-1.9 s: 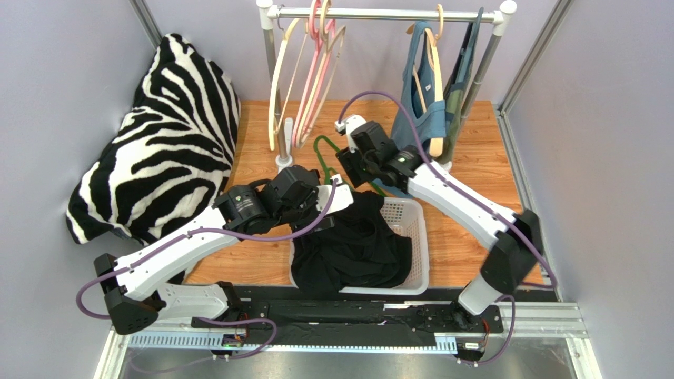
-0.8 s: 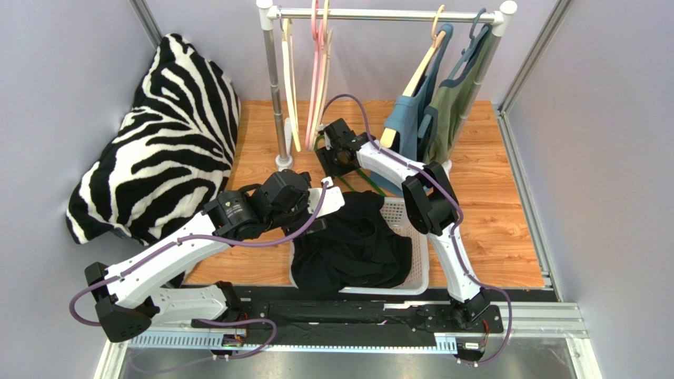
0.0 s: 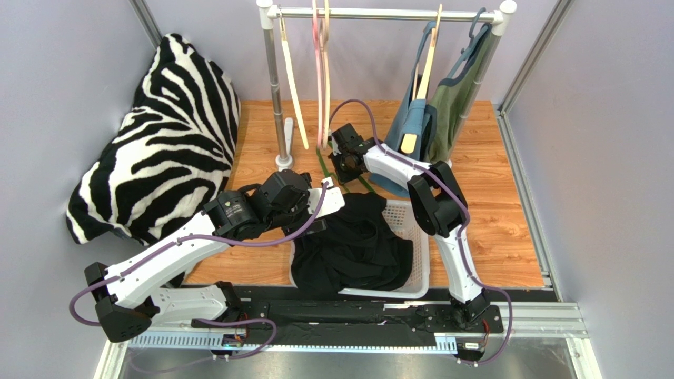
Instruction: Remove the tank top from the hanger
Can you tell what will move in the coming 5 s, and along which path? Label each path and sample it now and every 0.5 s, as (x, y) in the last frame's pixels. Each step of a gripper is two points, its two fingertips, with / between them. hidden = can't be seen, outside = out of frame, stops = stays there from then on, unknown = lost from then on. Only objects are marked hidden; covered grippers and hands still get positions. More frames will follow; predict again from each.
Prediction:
green hanger: (350, 179) (371, 174) (386, 155) (399, 135) (404, 127) (389, 147) (384, 147) (365, 172) stops
robot's right gripper: (342, 182)/(342, 182) (363, 180)/(363, 180) (379, 164)/(379, 164) (392, 134)/(392, 134) (398, 130)/(398, 130) (379, 155)/(379, 155) (381, 146)/(381, 146) (370, 136)/(370, 136) (360, 183)/(369, 179) (356, 195)/(376, 184) (349, 202)/(369, 193)

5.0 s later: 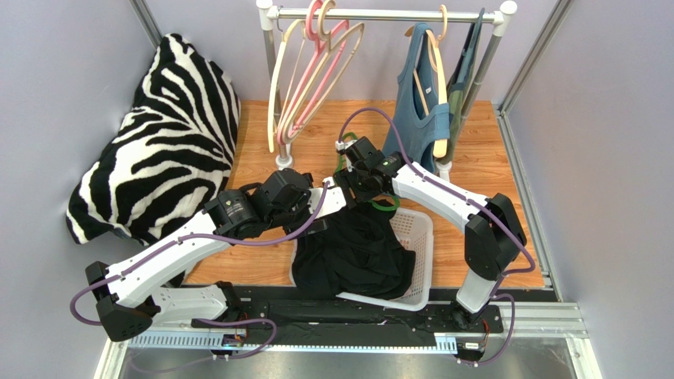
green hanger: (364, 177) (358, 175) (359, 177) (366, 180) (373, 184) (375, 183) (380, 181) (388, 185) stops
black tank top: (352, 247) (334, 229) (332, 225) (337, 228) (340, 228) (343, 228) (347, 226) (351, 226) stops
white plastic basket: (362, 253) (337, 239) (333, 238) (338, 241) (341, 241) (345, 241) (351, 240) (355, 239) stops
robot's left gripper: (297, 194)/(307, 223) (297, 195)/(306, 224) (297, 196)/(306, 224) (297, 196)/(306, 225) (297, 197)/(306, 225) (297, 197)/(306, 225) (300, 202)/(309, 229) (308, 208)/(315, 232) (305, 207)/(311, 231) (304, 211)/(310, 234) (303, 213)/(310, 236)
robot's right gripper: (349, 203)/(368, 194) (358, 195)/(358, 195) (360, 198)/(361, 197) (366, 204)/(371, 202) (375, 210)/(378, 208) (380, 205)/(382, 204) (395, 188)/(396, 187) (397, 194)/(400, 193) (393, 200)/(400, 198) (384, 186)/(396, 182) (389, 185)/(401, 181)

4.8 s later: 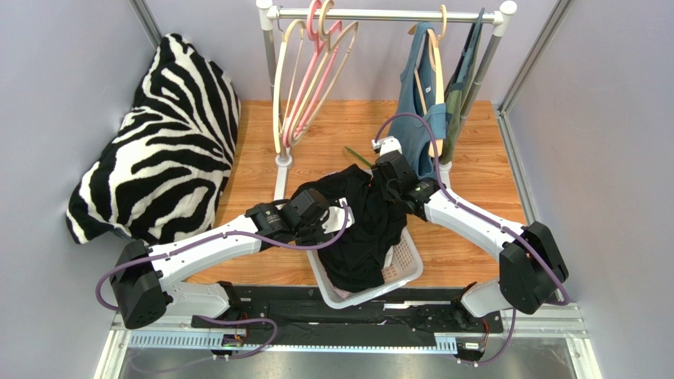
green hanger: (391, 186) (394, 185) (397, 183) (400, 180) (400, 180) (400, 180) (401, 180) (406, 178) (404, 179) (397, 187) (394, 203)
robot's right gripper: (385, 187)/(396, 183) (395, 184)/(405, 181) (391, 189)/(401, 187) (398, 193)/(398, 193) (399, 184)/(404, 183) (406, 196)/(422, 192) (409, 208)/(421, 204) (419, 200)/(419, 200) (408, 194)/(408, 194) (407, 190)/(407, 190) (402, 179)/(402, 179)

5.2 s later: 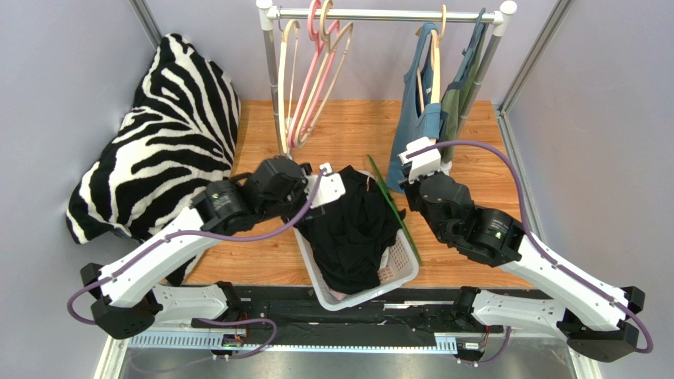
green hanger: (394, 210) (398, 206) (398, 206) (398, 206) (398, 206) (399, 205) (402, 197) (392, 178) (363, 191) (356, 225) (355, 239)
blue tank top on wooden hanger: (417, 109) (418, 109) (418, 109) (419, 109) (419, 109) (419, 109) (422, 115) (415, 134) (408, 121) (402, 120) (402, 120)
robot's left gripper: (298, 184)/(307, 208) (299, 183)/(306, 206) (299, 186)/(306, 209) (298, 189)/(305, 211) (299, 189)/(306, 212) (300, 190)/(307, 213) (300, 191)/(307, 213) (302, 190)/(308, 212) (306, 163)/(310, 190) (311, 181)/(304, 212) (316, 204)/(301, 239)
robot's right gripper: (409, 176)/(409, 176) (401, 202)/(414, 196) (410, 231)/(439, 224) (411, 230)/(442, 224) (406, 234)/(433, 226) (407, 228)/(417, 225) (411, 220)/(411, 220) (409, 211)/(409, 211) (388, 225)/(388, 225) (381, 250)/(381, 250) (376, 256)/(376, 256)

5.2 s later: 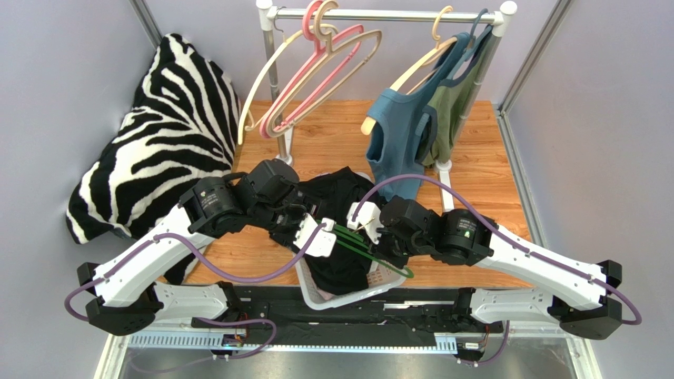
green hanger: (355, 242) (353, 239) (346, 245) (340, 234) (340, 241) (334, 238) (318, 243) (318, 241) (314, 244) (316, 238) (338, 226)
robot's left gripper: (315, 211)/(304, 236) (312, 225)/(312, 225) (298, 231)/(298, 231) (292, 227)/(292, 227) (290, 230)/(290, 232) (303, 185)/(297, 232) (331, 173)/(325, 220) (336, 187)/(327, 233) (337, 194)/(326, 237) (334, 182)/(328, 224) (321, 165)/(326, 205)
robot's right gripper: (377, 256)/(377, 256) (374, 259)/(385, 234) (386, 262)/(402, 227) (381, 263)/(391, 236) (384, 254)/(384, 254) (385, 255)/(385, 255) (379, 259)/(379, 259) (379, 255)/(379, 255) (375, 257)/(375, 257) (375, 257)/(375, 257) (381, 242)/(381, 242)

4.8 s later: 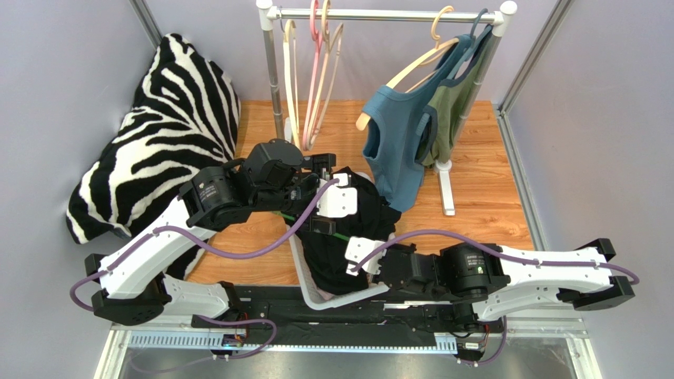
green hanger: (333, 233) (350, 212) (349, 203) (334, 228) (333, 238) (330, 247) (326, 253) (325, 250) (324, 248) (326, 236) (325, 227)
robot's left gripper: (330, 172)/(330, 213) (301, 156)/(316, 194) (295, 166)/(314, 197) (290, 169)/(305, 201) (253, 148)/(264, 201) (268, 215)/(267, 254) (272, 222)/(265, 244) (273, 224)/(265, 241) (275, 228)/(268, 241) (273, 229)/(270, 234) (271, 231)/(271, 231)
robot's right gripper: (378, 251)/(378, 251) (380, 234)/(380, 234) (382, 232)/(382, 232) (367, 246)/(367, 246) (371, 259)/(371, 259) (370, 262)/(370, 262) (364, 264)/(364, 264) (363, 258)/(363, 258) (357, 256)/(357, 256) (358, 245)/(358, 245) (358, 239)/(358, 239)

